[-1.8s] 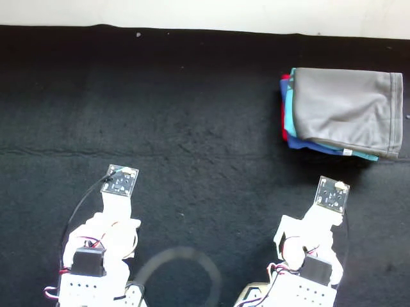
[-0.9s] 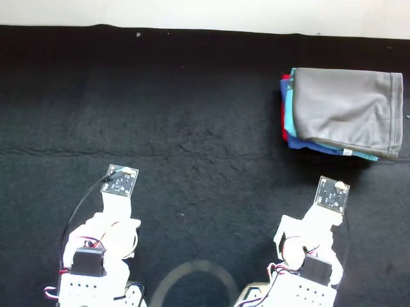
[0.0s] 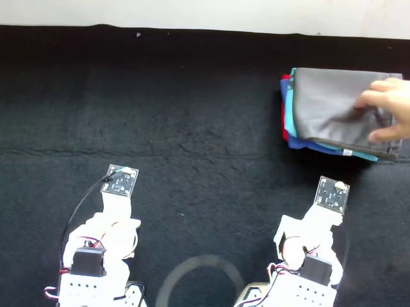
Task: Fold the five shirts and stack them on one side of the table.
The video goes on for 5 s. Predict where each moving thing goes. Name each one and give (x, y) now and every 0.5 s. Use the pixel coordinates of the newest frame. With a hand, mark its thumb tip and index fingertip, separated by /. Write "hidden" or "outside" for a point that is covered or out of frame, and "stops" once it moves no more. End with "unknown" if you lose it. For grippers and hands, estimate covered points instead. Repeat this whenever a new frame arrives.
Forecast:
gray shirt: (348, 110) (348, 113) (357, 100) (345, 60) (316, 29) (238, 111) (223, 131) stops
turquoise shirt: (336, 113) (336, 114) (336, 113) (336, 113) (336, 113) (336, 113) (337, 112) (359, 82) (342, 68) (258, 91) (208, 104)
blue shirt: (336, 114) (336, 114) (336, 114) (336, 114) (336, 114) (336, 114) (336, 114) (336, 114) (336, 114) (336, 114) (340, 105)
human hand: (370, 138)/(356, 106) (373, 150)/(368, 132) (395, 61)/(392, 50) outside outside (378, 125)/(352, 113) (380, 140)/(361, 118) outside outside outside (320, 123)/(306, 98)

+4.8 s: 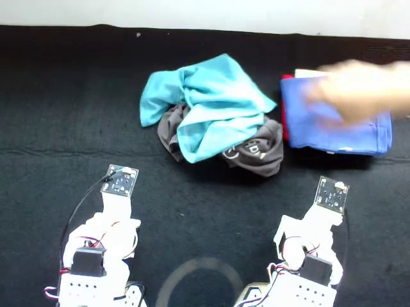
blue shirt: (336, 114) (347, 91) (358, 67) (370, 44) (248, 21) (264, 43) (218, 97) (212, 117) (210, 125) stops
white shirt: (341, 108) (341, 108) (341, 108) (341, 108) (341, 108) (341, 108) (341, 108) (344, 105) (309, 107) (250, 112) (212, 119)
red shirt: (328, 113) (328, 113) (328, 113) (328, 113) (328, 113) (328, 113) (328, 113) (328, 113) (328, 113) (328, 113) (337, 102)
human hand: (320, 123)/(306, 98) outside outside outside outside outside outside (386, 72)/(378, 59) (368, 73)/(359, 61) (340, 74)/(328, 63) (322, 74)/(309, 65)

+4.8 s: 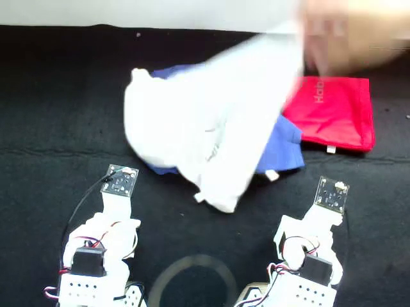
gray shirt: hidden hidden hidden hidden hidden hidden (205, 122) (180, 104) (192, 68) (197, 69) (186, 64)
turquoise shirt: hidden hidden (208, 104) hidden hidden hidden (244, 130) (236, 103) (246, 104) (249, 100) (217, 93)
blue shirt: (210, 125) (210, 125) (210, 125) (210, 125) (209, 125) (201, 82) (194, 74) (199, 99) (235, 97) (249, 104) (209, 124)
white shirt: (215, 115) (209, 124) (204, 132) (199, 134) (195, 135) (195, 89) (199, 66) (209, 87) (215, 91) (232, 90) (238, 107)
red shirt: (328, 113) (349, 87) (352, 71) (278, 91) (216, 106) (251, 70) (279, 65) (279, 98) (279, 103) (281, 103) (265, 129)
human hand: (322, 74)/(309, 65) outside outside outside (285, 159)/(228, 137) outside outside (256, 153)/(229, 141) (269, 75)/(249, 42) (300, 63)/(278, 30) (278, 85)/(256, 50)

